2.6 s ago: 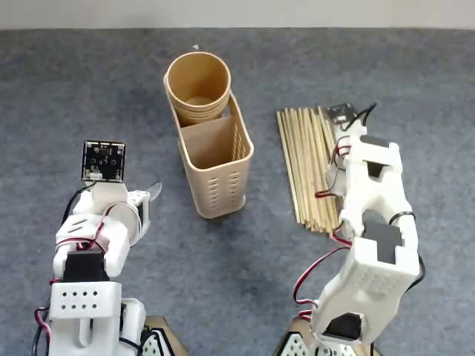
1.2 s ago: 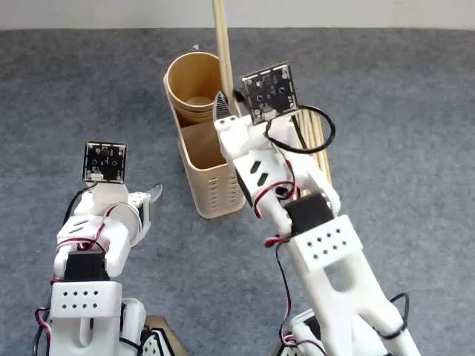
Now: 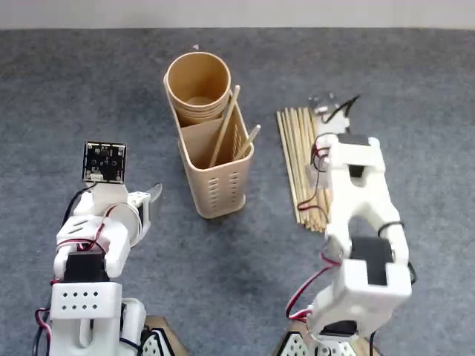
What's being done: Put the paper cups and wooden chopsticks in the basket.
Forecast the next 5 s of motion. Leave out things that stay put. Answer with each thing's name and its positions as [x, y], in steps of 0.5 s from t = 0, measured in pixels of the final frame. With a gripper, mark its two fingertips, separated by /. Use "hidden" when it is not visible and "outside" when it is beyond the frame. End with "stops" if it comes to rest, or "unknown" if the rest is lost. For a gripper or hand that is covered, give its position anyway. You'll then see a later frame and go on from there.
wooden chopstick: hidden [331, 168] [333, 164] [284, 102] [242, 67] [233, 95] [224, 124] [219, 141] stops
wooden chopstick: [324, 169] [324, 169] [328, 167] [300, 150] [278, 137] stops
wooden chopstick: [321, 170] [321, 170] [321, 170] hidden hidden hidden hidden [322, 169] [325, 169] [332, 142] [321, 103]
wooden chopstick: [318, 170] [318, 170] [318, 170] hidden hidden hidden hidden [319, 169] [322, 169] [331, 139] [322, 99]
wooden chopstick: [319, 169] [319, 169] [319, 169] hidden hidden hidden hidden [319, 169] [319, 169] [328, 136] [337, 102]
right gripper: [315, 166]/[337, 165] [323, 169]/[339, 168] [330, 164]/[341, 164] [278, 103]/[289, 101] [249, 68]/[262, 65] [276, 94]/[294, 91] [304, 120]/[325, 117] [320, 141]/[343, 138] [319, 154]/[339, 153] [327, 134]/[341, 133] [315, 93]/[325, 92]

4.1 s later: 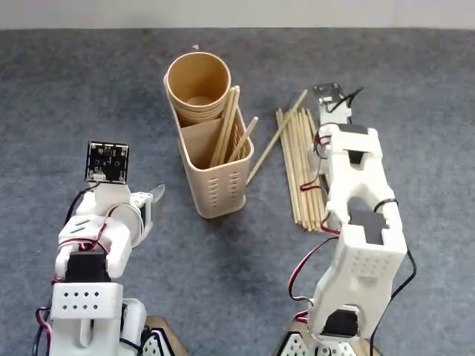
wooden chopstick: [233, 156] [233, 156] [233, 156] [233, 156] hidden [229, 145] stops
wooden chopstick: [325, 168] [334, 135] [303, 91] [229, 60] [206, 83] [220, 124] [226, 141] stops
wooden chopstick: [322, 168] [333, 132] [304, 88] [232, 60] [216, 84] [246, 128] [258, 146] stops
wooden chopstick: [315, 170] [315, 170] [315, 170] hidden [315, 170] [315, 170] [316, 170] [318, 170] [329, 170] [337, 170] [337, 170]
wooden chopstick: [313, 170] [313, 170] [313, 170] hidden [313, 170] [313, 170] [313, 170] [313, 170] [326, 170] [334, 171] [334, 171]
wooden chopstick: [319, 169] [330, 127] [337, 102] hidden hidden hidden hidden [330, 152] hidden hidden hidden
wooden chopstick: [310, 171] [310, 171] [310, 171] hidden [310, 171] [310, 171] [310, 171] [310, 171] [323, 171] [331, 172] [330, 172]
right gripper: [319, 157]/[338, 156] [328, 128]/[342, 127] [296, 76]/[307, 74] [221, 40]/[232, 37] [212, 70]/[227, 67] [261, 79]/[281, 75] [291, 111]/[314, 107] [307, 157]/[332, 154] [318, 157]/[341, 156] [329, 148]/[352, 149] [326, 158]/[350, 159]

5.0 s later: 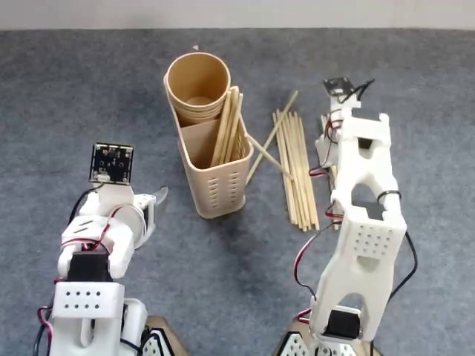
wooden chopstick: [258, 146] [258, 146] [258, 146] [258, 146] [258, 146] [268, 168] [283, 204] [286, 217] [288, 225] stops
wooden chopstick: [337, 170] [341, 170] [345, 171] [344, 144] [320, 91] [257, 50] [232, 56] [223, 93] [212, 129] [199, 163] [199, 163]
wooden chopstick: [334, 171] [339, 171] [343, 171] [342, 148] [320, 113] [261, 151] [238, 227] stops
right gripper: [326, 158]/[350, 159] [332, 158]/[352, 160] [338, 159]/[353, 161] [339, 136]/[349, 137] [315, 85]/[324, 84] [251, 30]/[261, 28] [223, 14]/[236, 12] [207, 18]/[226, 16] [235, 49]/[258, 47] [328, 119]/[353, 119] [331, 157]/[346, 158]

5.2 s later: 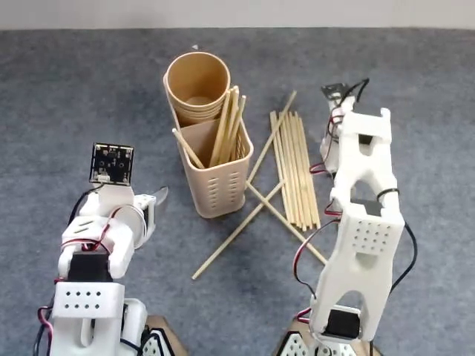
wooden chopstick: hidden hidden [246, 30] [295, 82] [262, 78] [210, 63] [200, 169] stops
wooden chopstick: [336, 172] hidden [247, 30] [298, 82] [263, 78] [212, 63] [226, 144] stops
wooden chopstick: [308, 171] [308, 171] hidden hidden hidden [308, 171] [308, 171] [308, 171] [310, 171] [315, 169] [310, 85]
right gripper: [332, 165]/[341, 165] [344, 102]/[353, 103] [237, 19]/[251, 16] [284, 83]/[301, 83] [249, 83]/[266, 85] [202, 68]/[215, 66] [223, 95]/[245, 89] [307, 151]/[329, 148] [306, 166]/[325, 164] [311, 174]/[322, 173] [304, 99]/[315, 98]

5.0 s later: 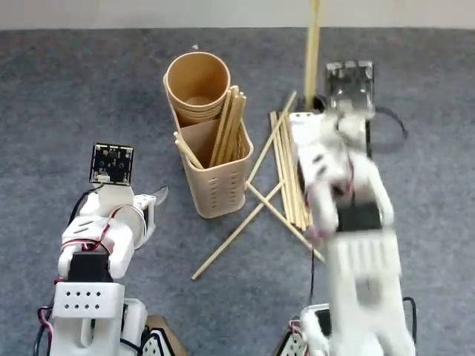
wooden chopstick: [310, 85] [236, 74] [237, 129] [237, 162] stops
wooden chopstick: [302, 170] hidden hidden [302, 170] [302, 170] [304, 169] [312, 168] [322, 167] [332, 164] [336, 162] [338, 161]
wooden chopstick: [299, 171] hidden hidden [299, 171] [299, 171] [301, 171] [309, 170] [319, 168] [331, 165] [339, 165] [341, 164]
wooden chopstick: [296, 171] hidden hidden [296, 171] [296, 171] [299, 171] [309, 169] [320, 167] [330, 164] [332, 161] [330, 160]
right gripper: [304, 99]/[315, 98] [226, 76]/[244, 73] [214, 83]/[243, 73] [260, 95]/[290, 87] [291, 141]/[317, 137] [295, 163]/[319, 160] [303, 161]/[324, 159] [313, 162]/[329, 161] [325, 159]/[338, 159] [332, 152]/[347, 153] [333, 155]/[346, 156]

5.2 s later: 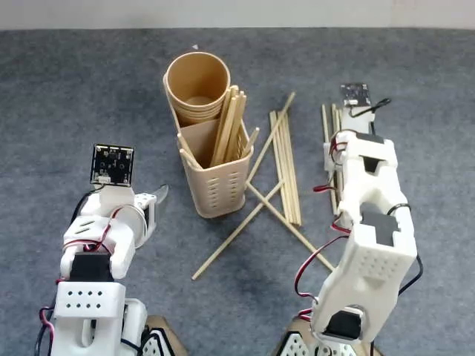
wooden chopstick: [338, 160] [348, 139] [271, 76] [238, 93] [214, 130] [196, 160] stops
wooden chopstick: [342, 164] [347, 164] [347, 164] [347, 164] [347, 164] [347, 164] hidden hidden [341, 130] [296, 102] [251, 74]
wooden chopstick: [330, 159] [330, 159] [330, 159] [330, 159] [330, 159] [330, 159] [330, 159] [330, 159] [335, 140] [292, 102] [247, 74]
right gripper: [334, 156]/[346, 156] [344, 133]/[354, 134] [265, 75]/[277, 74] [235, 65]/[253, 60] [218, 67]/[241, 58] [227, 74]/[255, 64] [322, 110]/[349, 108] [326, 159]/[346, 159] [332, 140]/[344, 140] [288, 106]/[299, 105] [240, 82]/[254, 80]

